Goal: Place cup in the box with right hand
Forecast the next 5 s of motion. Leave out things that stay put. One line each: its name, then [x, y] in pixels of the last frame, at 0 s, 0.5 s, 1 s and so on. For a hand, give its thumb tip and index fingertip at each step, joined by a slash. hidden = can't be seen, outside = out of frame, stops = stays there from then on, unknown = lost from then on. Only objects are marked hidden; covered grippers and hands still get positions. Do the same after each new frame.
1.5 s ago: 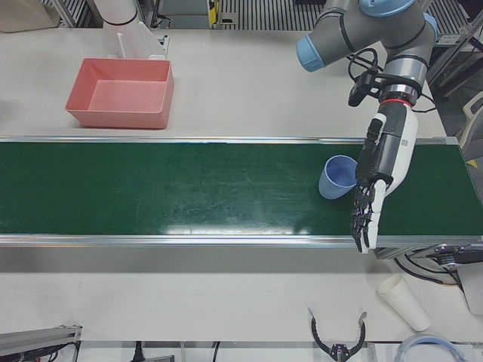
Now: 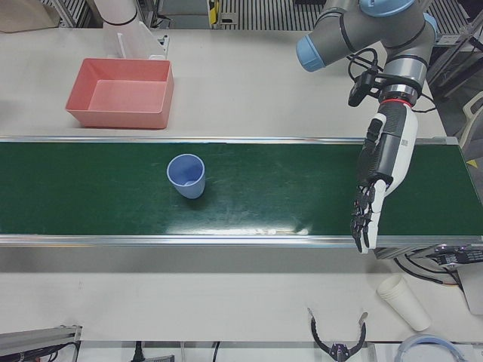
blue plastic cup: [186, 176] [133, 176] [80, 176] hidden hidden hidden hidden hidden hidden [22, 50] [43, 53]
left robot hand: outside outside outside outside outside outside outside outside outside [29, 26]/[25, 66] [47, 25]/[43, 60]

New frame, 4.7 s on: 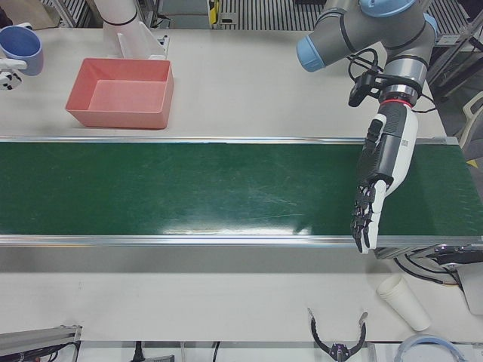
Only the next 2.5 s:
blue plastic cup: [22, 50] [55, 54] [88, 58] [94, 79] [97, 101] [97, 104]
left robot hand: [29, 26]/[25, 66] [56, 25]/[52, 56] [83, 23]/[79, 47] outside outside outside

